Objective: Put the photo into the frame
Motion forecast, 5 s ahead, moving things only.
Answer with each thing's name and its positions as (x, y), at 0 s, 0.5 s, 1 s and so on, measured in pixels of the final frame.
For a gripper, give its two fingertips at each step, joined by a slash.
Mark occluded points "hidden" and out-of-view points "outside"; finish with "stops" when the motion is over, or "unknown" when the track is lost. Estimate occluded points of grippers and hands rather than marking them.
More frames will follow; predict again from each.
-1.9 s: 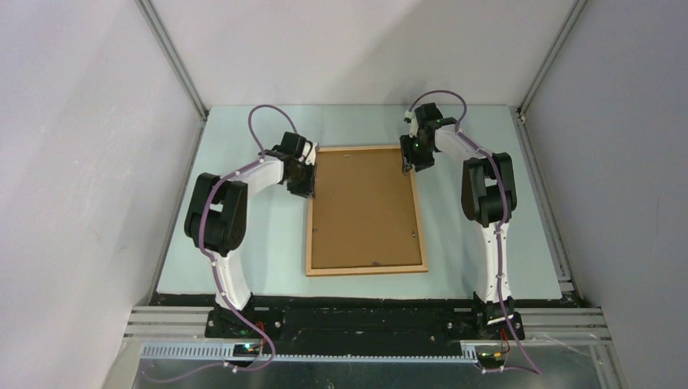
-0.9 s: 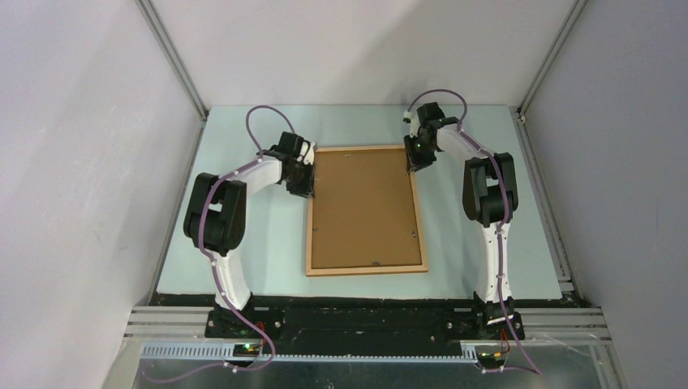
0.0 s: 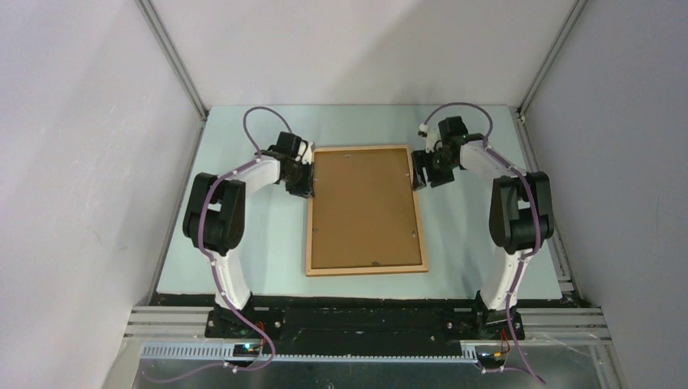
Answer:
robot's right gripper: (413, 189)/(430, 186) (412, 229)/(428, 222) (410, 235)/(425, 228) (412, 234)/(423, 229) (415, 233)/(422, 230) (412, 233)/(425, 227) (414, 210)/(430, 206) (411, 199)/(425, 197) (409, 193)/(422, 192) (412, 192)/(416, 192) (413, 184)/(416, 183)

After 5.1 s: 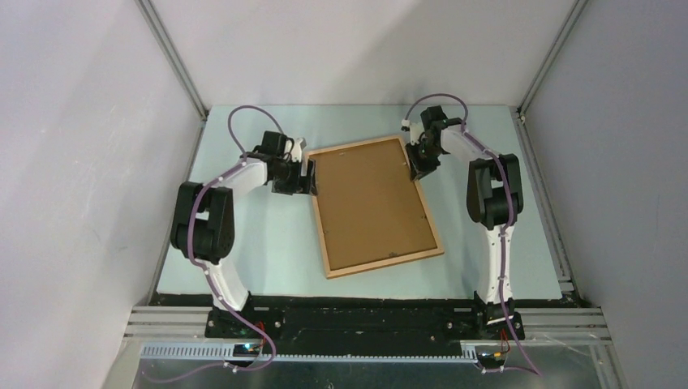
wooden picture frame: (370, 204) (383, 206) (380, 216) (374, 220) stops
robot's right gripper: (414, 179)/(417, 178) (413, 171)/(415, 169) (400, 172)/(402, 169) (385, 176)/(385, 173) stops

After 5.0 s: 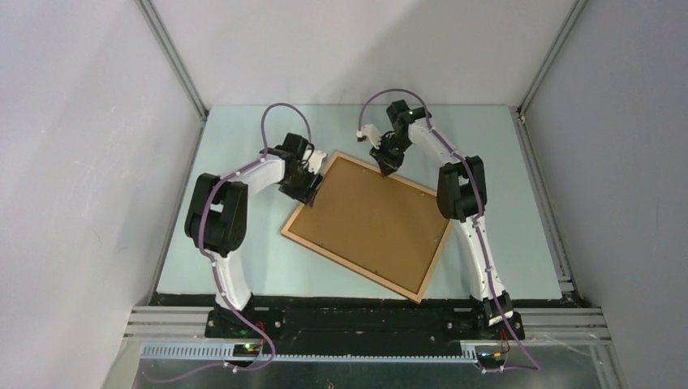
robot's left gripper: (297, 198)/(312, 206) (296, 214)/(311, 222) (294, 232)/(306, 240) (294, 232)/(307, 242) (292, 213)/(311, 226) (293, 193)/(315, 206) stops
robot's right gripper: (383, 176)/(384, 174) (374, 169)/(375, 166) (357, 165)/(360, 156) (383, 157)/(395, 143) (422, 172)/(439, 163) (438, 187)/(460, 183) (435, 199)/(455, 198) (431, 210)/(447, 209) (436, 210)/(446, 209) stops

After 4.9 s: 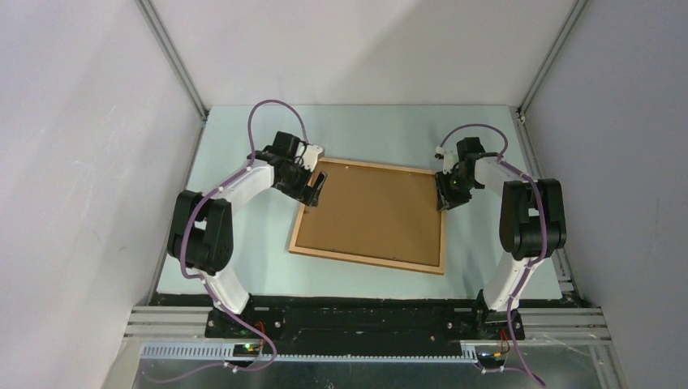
wooden picture frame: (373, 214) (373, 214) (373, 214) (373, 214) (373, 214) (373, 214) (372, 213) (370, 204) (372, 194) (377, 193) (379, 193)
robot's left gripper: (295, 193)/(317, 204) (290, 191)/(314, 202) (279, 185)/(304, 197) (269, 193)/(294, 207) (265, 195)/(291, 210) (265, 196)/(291, 211) (264, 201)/(289, 218) (287, 195)/(306, 223) (328, 180)/(336, 215) (348, 183)/(351, 214) (341, 184)/(343, 206)
robot's right gripper: (438, 210)/(446, 208) (435, 204)/(451, 200) (414, 217)/(429, 205) (390, 254)/(397, 236) (385, 273)/(389, 256) (386, 270)/(389, 259) (387, 265)/(388, 262) (378, 241)/(379, 238) (383, 219)/(383, 216) (391, 209)/(392, 207) (396, 208)/(396, 206)

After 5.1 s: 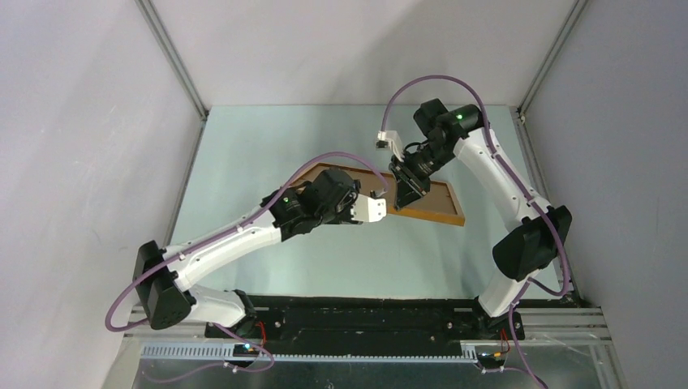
wooden picture frame: (380, 193) (380, 191) (381, 192) (381, 194) (381, 196) (379, 198) (378, 200) (378, 201) (373, 187) (379, 161) (392, 155)
robot's left gripper: (339, 187)/(340, 206) (334, 194)/(335, 201) (328, 196)/(329, 204) (322, 197)/(322, 205) (317, 196)/(317, 203) (312, 197)/(312, 204) (311, 197)/(311, 205) (310, 194)/(310, 203) (292, 158)/(301, 196) (260, 159)/(279, 195) (266, 170)/(284, 205)
robot's right gripper: (396, 207)/(397, 205) (397, 205)/(398, 202) (401, 193)/(404, 185) (408, 200)/(418, 176) (405, 225)/(412, 195) (403, 216)/(410, 187) (401, 209)/(405, 191) (401, 207)/(402, 198) (402, 194)/(404, 186) (412, 153)/(417, 149) (425, 152)/(430, 152)

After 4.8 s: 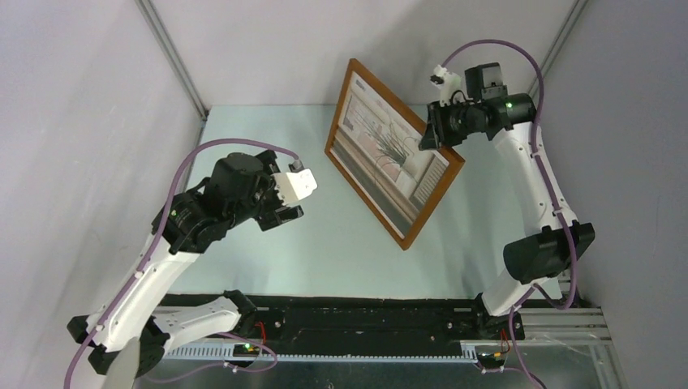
wooden picture frame: (391, 153) (393, 159) (388, 170) (383, 179) (378, 185) (373, 189) (374, 192) stops
robot's left gripper: (264, 169)/(282, 204) (271, 173)/(288, 207) (276, 178)/(293, 210) (280, 180)/(298, 211) (282, 177)/(301, 207) (285, 179)/(303, 209) (286, 180)/(304, 209) (288, 181)/(305, 209) (286, 177)/(310, 193) (297, 189)/(321, 193) (304, 192)/(327, 192)
robot's right gripper: (421, 146)/(426, 145) (426, 160)/(430, 161) (425, 180)/(428, 182) (421, 194)/(424, 196) (416, 201)/(420, 204) (414, 205)/(416, 208) (418, 208)/(423, 215) (417, 206)/(425, 215) (413, 205)/(427, 213) (418, 207)/(433, 215) (425, 194)/(443, 202)

